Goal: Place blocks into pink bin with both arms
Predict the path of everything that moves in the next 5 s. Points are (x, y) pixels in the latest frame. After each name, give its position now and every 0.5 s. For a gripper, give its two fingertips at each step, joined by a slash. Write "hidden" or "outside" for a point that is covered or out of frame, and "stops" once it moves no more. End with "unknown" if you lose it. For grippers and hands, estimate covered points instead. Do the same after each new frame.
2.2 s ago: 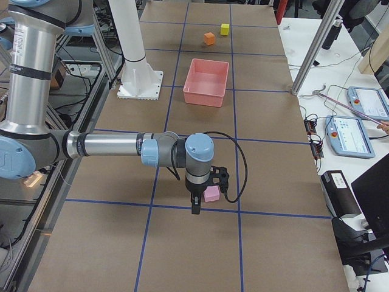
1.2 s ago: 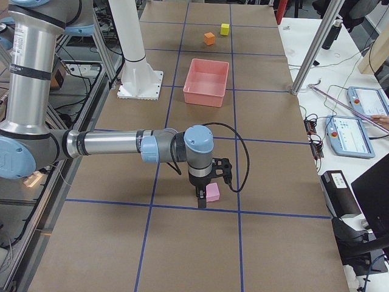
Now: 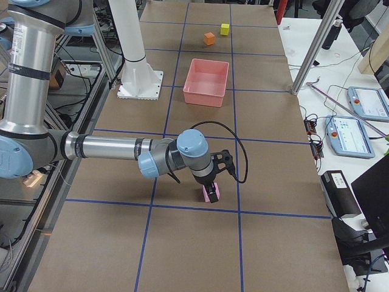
yellow block: (225, 29) (225, 29) (225, 29) (226, 29) (229, 29) (231, 31) (224, 44) (216, 58) (211, 69) (211, 78) (211, 87)
robot's left gripper: outside/(224, 2) (229, 10)/(225, 15) (228, 21)/(225, 26) (227, 25)/(224, 30) (227, 27)/(225, 30) (235, 27)/(233, 30) (232, 40)/(232, 42) (218, 59)/(217, 60) (213, 56)/(210, 59) (219, 35)/(212, 39) (223, 27)/(216, 31)
robot's right gripper: (209, 179)/(215, 199) (208, 179)/(214, 199) (207, 179)/(213, 199) (206, 180)/(212, 200) (206, 180)/(212, 200) (206, 179)/(212, 199) (208, 174)/(212, 195) (211, 169)/(213, 190) (209, 169)/(212, 190) (207, 173)/(210, 193) (206, 181)/(210, 199)

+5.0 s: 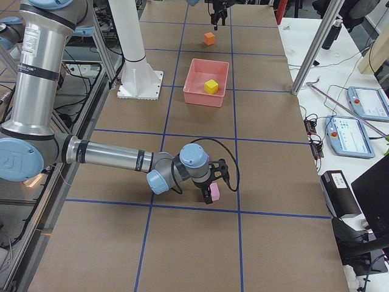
pink block: (211, 193) (211, 193) (211, 193) (213, 190) (218, 180) (227, 157) (233, 119) (225, 95) (217, 76) (211, 83) (205, 89)
robot's right gripper: (206, 181)/(210, 199) (207, 180)/(212, 197) (211, 181)/(216, 199) (209, 184)/(214, 201) (215, 184)/(219, 195) (231, 153)/(234, 164) (240, 110)/(240, 120) (233, 84)/(230, 91) (215, 74)/(212, 80) (199, 75)/(194, 82) (207, 72)/(203, 81)

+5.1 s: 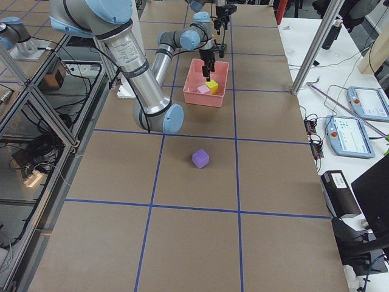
robot's left gripper: (226, 30)/(219, 35) (219, 28)/(211, 32) (218, 29)/(210, 33) (217, 31)/(209, 34) (215, 33)/(207, 36) (214, 36)/(206, 39) (211, 37)/(203, 39) (212, 37)/(203, 39) (212, 37)/(204, 40) (212, 39)/(207, 41) (214, 39)/(210, 40)
robot's right gripper: (212, 73)/(208, 82) (225, 82)/(224, 92) (229, 97)/(230, 109) (229, 100)/(231, 113) (229, 101)/(231, 113) (230, 101)/(231, 113) (230, 101)/(231, 113) (230, 101)/(231, 113) (230, 101)/(231, 113) (231, 101)/(232, 114) (229, 117)/(232, 130)

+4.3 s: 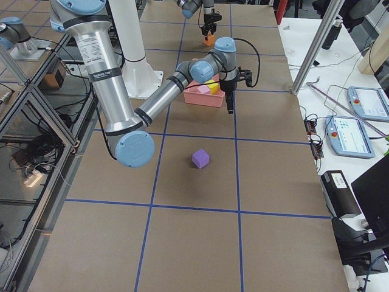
orange block: (209, 39) (209, 42) (210, 45) (210, 49) (210, 76) stops
purple block: (201, 159) (201, 159) (201, 159) (201, 159) (201, 159) (201, 159) (201, 159) (201, 158) (205, 150) (212, 127) (209, 106)
robot's left gripper: (212, 38)/(206, 40) (212, 39)/(208, 41) (217, 39)/(214, 39) (212, 49)/(210, 48) (210, 54)/(205, 53) (210, 54)/(205, 53) (210, 54)/(205, 53) (209, 55)/(205, 53) (209, 55)/(205, 53) (212, 52)/(207, 51) (220, 39)/(214, 41)
robot's right gripper: (230, 101)/(231, 113) (231, 110)/(233, 123) (224, 129)/(228, 143) (211, 142)/(216, 158) (204, 142)/(210, 157) (199, 144)/(207, 156) (197, 150)/(206, 163) (196, 155)/(204, 167) (201, 149)/(206, 158) (210, 122)/(213, 132) (219, 90)/(219, 100)

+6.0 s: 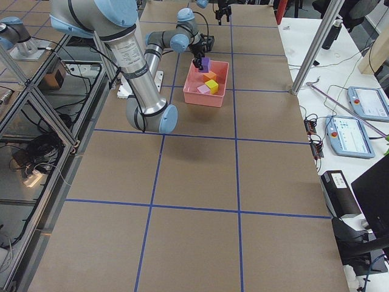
purple block: (204, 65) (199, 81) (198, 83) hidden hidden hidden (198, 83) stops
robot's left gripper: (228, 22)/(220, 26) (227, 22)/(220, 25) (228, 19)/(221, 22) (232, 5)/(226, 10) outside outside outside outside outside outside outside
robot's right gripper: (204, 63)/(202, 70) (201, 58)/(197, 68) (207, 59)/(203, 70) (227, 81)/(226, 92) (237, 110)/(240, 123) (237, 142)/(241, 158) (224, 176)/(230, 195) (211, 195)/(215, 217) (211, 196)/(213, 218) (208, 198)/(210, 220) (207, 197)/(209, 219)

